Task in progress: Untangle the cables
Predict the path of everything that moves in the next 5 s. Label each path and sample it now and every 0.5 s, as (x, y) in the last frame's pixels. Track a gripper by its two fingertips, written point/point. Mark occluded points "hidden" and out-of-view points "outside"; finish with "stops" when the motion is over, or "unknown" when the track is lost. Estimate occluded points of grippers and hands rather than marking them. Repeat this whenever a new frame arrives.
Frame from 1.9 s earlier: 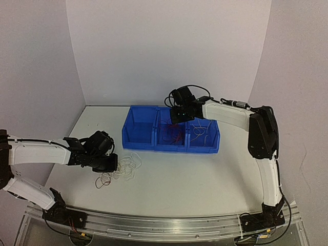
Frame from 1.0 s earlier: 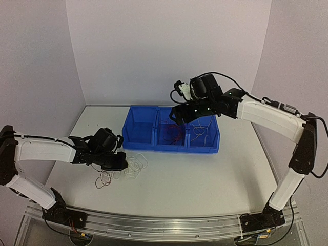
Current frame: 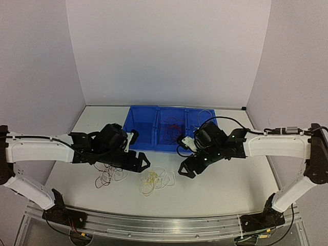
white cable: (160, 179) (159, 179) (158, 179) (159, 179) (160, 178) (168, 175) (202, 157) (203, 144) (167, 131) (140, 123) (140, 133)
yellow cable: (150, 181) (150, 181) (151, 180) (151, 180) (149, 178) (145, 173) (127, 168) (121, 165) (124, 164) (128, 166) (130, 165)
robot's left gripper: (132, 162)/(149, 165) (119, 170)/(138, 172) (131, 180)/(147, 182) (138, 187)/(147, 189) (142, 187)/(143, 187) (138, 182)/(138, 182) (111, 172)/(111, 172) (112, 168)/(112, 168) (119, 167)/(119, 167) (121, 169)/(122, 169) (125, 167)/(125, 167)
robot's right gripper: (179, 172)/(191, 162) (168, 178)/(178, 169) (166, 173)/(167, 173) (168, 174)/(168, 174) (170, 174)/(170, 174) (177, 170)/(177, 170) (228, 148)/(229, 148) (227, 138)/(227, 138) (178, 123)/(178, 123) (149, 110)/(149, 110) (139, 122)/(151, 115)

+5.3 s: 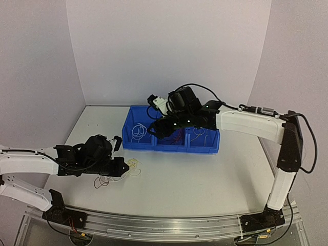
yellow cable: (133, 166) (152, 174) (162, 177) (169, 167) (193, 132) (203, 126) (199, 136) stops
white cable: (112, 173) (112, 173) (112, 173) (112, 173) (112, 173) (112, 173) (113, 173) (130, 173) (148, 179) (152, 182) (151, 184)
red cable: (105, 174) (105, 174) (105, 174) (105, 174) (105, 174) (105, 174) (108, 174) (126, 173) (143, 178) (149, 181) (148, 182)
white cable: (117, 168) (117, 168) (117, 168) (117, 168) (117, 168) (117, 168) (118, 168) (135, 168) (151, 175) (154, 178) (152, 179)
robot's left gripper: (128, 168)/(128, 168) (144, 172)/(144, 172) (152, 178)/(152, 178) (147, 170)/(153, 175) (101, 166)/(122, 161) (91, 167)/(111, 160) (102, 171)/(113, 168) (126, 168)/(127, 168) (149, 176)/(149, 176) (152, 177)/(152, 177) (150, 179)/(150, 179)
robot's right gripper: (149, 131)/(161, 121) (160, 171)/(163, 157) (159, 176)/(160, 162) (162, 171)/(162, 171) (202, 119)/(202, 119) (205, 115)/(206, 115) (199, 118)/(213, 118) (182, 159)/(192, 152) (168, 183)/(173, 171) (166, 182)/(169, 169) (169, 180)/(172, 165)

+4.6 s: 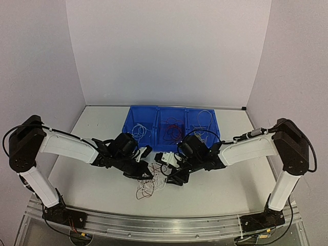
white cable: (152, 182) (151, 184) (149, 186) (148, 186) (141, 150) (115, 178) (131, 172) (140, 171) (156, 164) (186, 149) (160, 130)
red cable: (149, 181) (148, 182) (147, 183) (145, 183) (134, 152) (112, 177) (131, 174) (140, 172) (143, 171) (155, 174) (158, 175)
white cable: (154, 178) (152, 179) (151, 180) (149, 180) (133, 155) (114, 176) (131, 170) (139, 167) (144, 166) (149, 166) (151, 166)
robot's left gripper: (152, 178)/(152, 178) (150, 179)/(150, 179) (149, 182)/(149, 182) (144, 179)/(145, 179) (127, 154)/(127, 154) (113, 172)/(113, 172) (131, 166)/(132, 166) (138, 168)/(139, 168) (120, 166)/(125, 165) (110, 168)/(129, 165) (117, 165)/(135, 164)
robot's right gripper: (166, 181)/(169, 168) (169, 179)/(171, 164) (161, 177)/(162, 163) (170, 162)/(170, 162) (214, 134)/(214, 134) (223, 140)/(223, 140) (180, 159)/(187, 157) (151, 168)/(154, 168) (197, 156)/(197, 156) (213, 144)/(213, 144) (167, 112)/(167, 112)

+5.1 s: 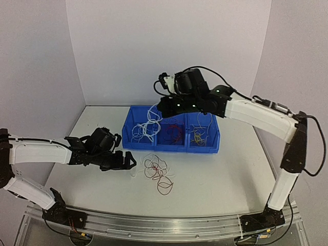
white cable: (149, 126) (143, 131) stops
red cable: (158, 175) (158, 175) (158, 175) (158, 175) (158, 175) (159, 175) (161, 174) (179, 166) (219, 158) (249, 161) (265, 157)
white cable: (151, 166) (151, 166) (151, 166) (151, 166) (152, 168) (152, 168) (152, 167) (153, 161) (156, 157) (145, 165) (98, 167)
robot's left gripper: (117, 165)/(135, 163) (118, 169)/(135, 168) (128, 171)/(140, 173) (141, 172)/(150, 174) (149, 173)/(149, 173) (148, 174)/(148, 174) (148, 173)/(148, 173) (126, 168)/(126, 168) (83, 154)/(83, 154) (60, 156)/(60, 156) (55, 157)/(55, 157)
robot's right gripper: (159, 108)/(159, 107) (141, 116)/(153, 111) (156, 148)/(167, 139) (163, 171)/(172, 163) (157, 177)/(166, 171) (159, 173)/(165, 169) (162, 174)/(163, 173) (187, 159)/(187, 159) (248, 143)/(248, 143) (279, 147)/(279, 147) (285, 147)/(286, 147)

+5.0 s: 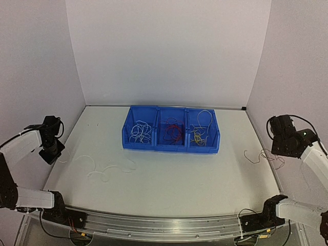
red cable: (266, 158) (246, 138) (190, 105) (176, 110) (171, 127) (170, 131) stops
white cable: (100, 167) (77, 163) (89, 161) (90, 162) (91, 161) (99, 153) (109, 160) (109, 162) (109, 163) (99, 160) (114, 134)
robot's left gripper: (55, 157)/(55, 157) (64, 150)/(64, 150) (77, 146)/(77, 146) (79, 146)/(79, 146) (81, 142)/(81, 142) (100, 138)/(100, 138) (89, 163)/(102, 156) (97, 164)/(115, 159) (106, 157)/(117, 156) (101, 154)/(102, 154) (103, 97)/(103, 97)
robot's right gripper: (285, 147)/(286, 147) (256, 125)/(256, 125) (201, 89)/(201, 89) (183, 98)/(183, 98) (171, 117)/(178, 119) (188, 109)/(201, 110) (213, 137)/(227, 136) (219, 144)/(234, 143) (222, 147)/(238, 145) (226, 148)/(241, 147) (231, 148)/(247, 148)

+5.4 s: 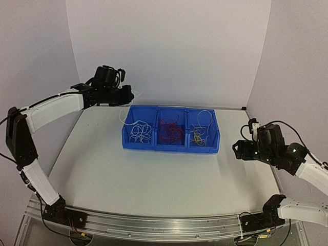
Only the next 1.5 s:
white cable: (130, 111) (140, 121) (144, 125) (144, 125)
robot's left gripper: (132, 97)/(132, 97) (145, 118)/(150, 117) (133, 100)/(150, 97) (83, 150)/(102, 145)
robot's right gripper: (233, 146)/(249, 147) (234, 149)/(250, 149) (236, 150)/(254, 151) (246, 153)/(265, 156)

